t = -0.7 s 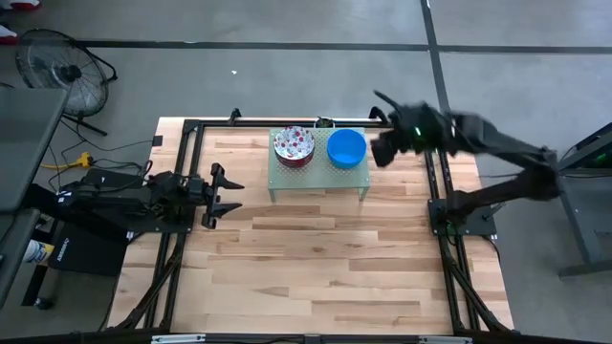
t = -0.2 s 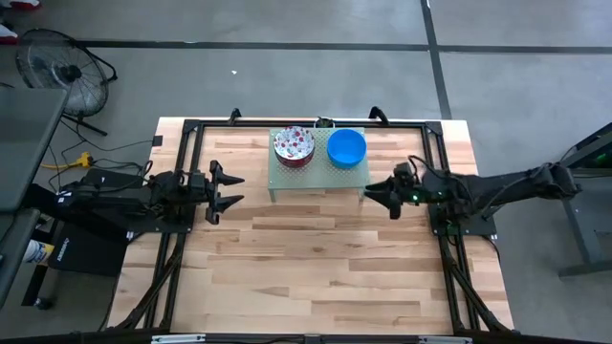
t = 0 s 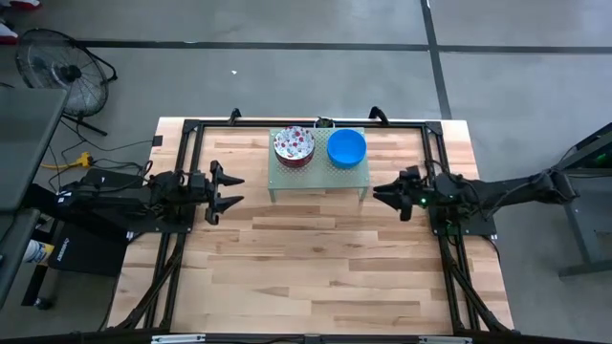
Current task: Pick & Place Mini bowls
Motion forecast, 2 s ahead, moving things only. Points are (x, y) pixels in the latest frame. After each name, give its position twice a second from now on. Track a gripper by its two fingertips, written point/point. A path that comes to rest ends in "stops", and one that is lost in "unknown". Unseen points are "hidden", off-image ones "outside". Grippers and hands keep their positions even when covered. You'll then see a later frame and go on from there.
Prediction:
robot's left gripper: (245, 183)/(245, 198) (247, 189)/(245, 204) (249, 194)/(247, 209) stops

